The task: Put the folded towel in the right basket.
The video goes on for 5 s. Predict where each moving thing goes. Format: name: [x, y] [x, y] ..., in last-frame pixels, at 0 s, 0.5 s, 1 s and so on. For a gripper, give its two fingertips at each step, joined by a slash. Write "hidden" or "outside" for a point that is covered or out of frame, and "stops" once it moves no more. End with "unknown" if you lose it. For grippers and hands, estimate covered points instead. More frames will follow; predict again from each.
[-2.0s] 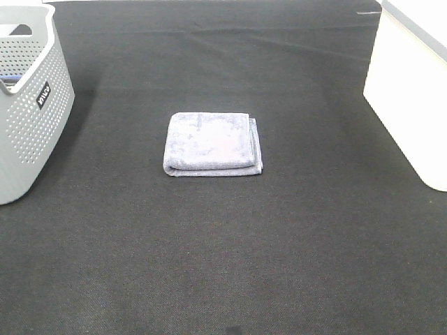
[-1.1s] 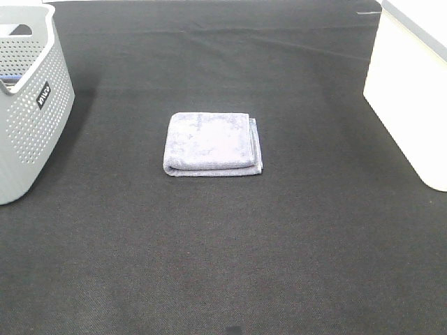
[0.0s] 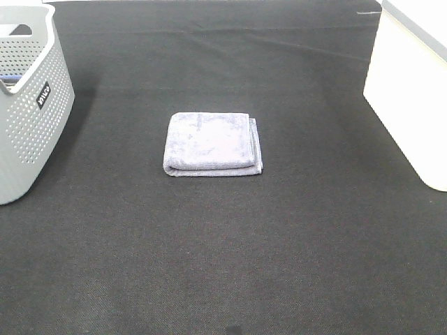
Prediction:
black robot gripper: outside outside outside outside outside outside outside outside [306, 39]/[352, 40] [257, 91]/[297, 101] [242, 126]/[277, 137]

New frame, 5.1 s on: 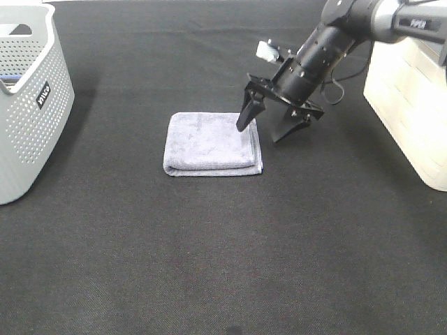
folded lavender towel: [212, 144] [212, 144] [212, 144] [213, 142] [247, 92] [293, 34] [374, 13] [418, 3] hidden hidden hidden
black robot gripper: [240, 131]/[275, 142] [237, 137]/[270, 145] [228, 137]/[258, 142] [235, 136]/[245, 136] outside outside outside outside outside outside outside

